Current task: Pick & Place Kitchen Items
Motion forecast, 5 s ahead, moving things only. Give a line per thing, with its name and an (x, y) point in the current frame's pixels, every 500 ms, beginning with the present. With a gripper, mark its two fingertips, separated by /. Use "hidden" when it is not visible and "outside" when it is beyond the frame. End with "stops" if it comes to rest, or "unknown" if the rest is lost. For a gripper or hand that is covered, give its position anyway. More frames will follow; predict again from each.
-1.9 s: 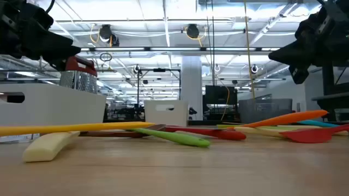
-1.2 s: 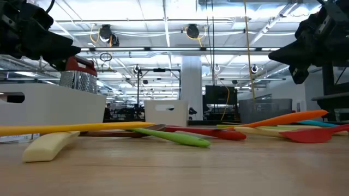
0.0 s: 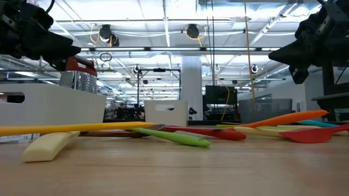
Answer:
robot's left gripper: (80, 50)/(71, 43) (80, 50)/(71, 43) (80, 50)/(71, 43) (84, 46)/(77, 40) (88, 28)/(85, 18) (88, 17)/(84, 4) (102, 13)/outside outside (70, 24)/(79, 4) outside outside

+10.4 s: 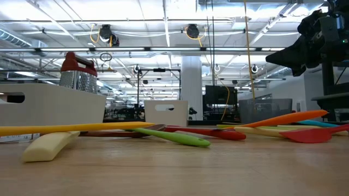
red silicone spoon: hidden hidden hidden hidden hidden (27, 8) hidden (170, 2) (166, 4) (162, 7) (155, 13)
robot's right gripper: (267, 62)/(267, 62) (267, 62)/(267, 62) (267, 62)/(267, 62) (267, 62)/(267, 62) (266, 55)/(266, 55) (267, 32)/(267, 32) (267, 14)/(266, 15) outside outside (179, 8)/(175, 7) (168, 16)/(165, 14)

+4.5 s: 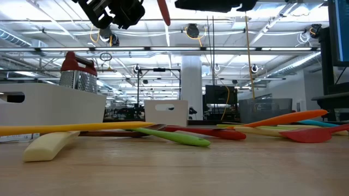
red silicone spoon: (162, 7) (155, 13) (161, 14) (166, 15) (168, 16) (173, 11) (175, 8) (176, 9) (175, 9) (176, 11) (173, 12)
robot's left gripper: outside outside (166, 3)/(168, 1) (168, 2)/(170, 0) outside outside outside outside outside outside (182, 1)/outside
robot's right gripper: (179, 8)/(175, 7) (168, 16)/(165, 14) (169, 18)/(165, 16) (174, 30)/(170, 28) (173, 29)/(169, 28) (174, 28)/(168, 27) (175, 29)/(169, 28) (175, 26)/(170, 26) (174, 27)/(171, 27) (176, 29)/(175, 30) (177, 32)/(176, 32)

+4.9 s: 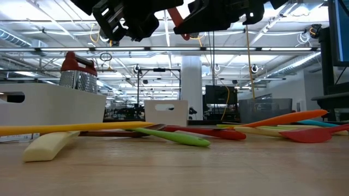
red silicone spoon: (173, 12) (171, 14) (169, 15) (167, 13) (165, 13) (164, 16) (152, 24) (186, 46) (219, 57) (250, 56) (267, 58)
robot's left gripper: (181, 1)/outside (186, 13)/(193, 2) (182, 18)/(190, 4) (182, 24)/(190, 8) (174, 36)/(183, 22) (171, 44)/(179, 31) (169, 56)/(175, 45) (168, 60)/(172, 48) (175, 48)/(175, 37) (176, 46)/(176, 36) (181, 33)/(179, 25)
robot's right gripper: (177, 31)/(176, 31) (180, 38)/(179, 38) (181, 41)/(180, 41) (179, 41)/(178, 41) (181, 46)/(180, 46) (186, 54)/(185, 54) (202, 71)/(201, 71) (228, 78)/(228, 78) (248, 67)/(249, 67) (277, 51)/(279, 52) (273, 52)/(275, 53)

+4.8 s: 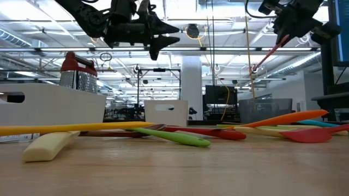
red silicone spoon: (268, 54) (264, 64) (260, 73) (257, 83) (254, 94) (252, 98) stops
robot's right gripper: (280, 44)/(281, 45) (251, 64)/(252, 65) (253, 63)/(254, 64) (264, 72)/(266, 72) (250, 81)/(252, 84) (248, 80)/(249, 83) (248, 80)/(249, 83) (248, 80)/(250, 84) (248, 78)/(249, 81) (255, 84)/(256, 87) (253, 81)/(255, 86)

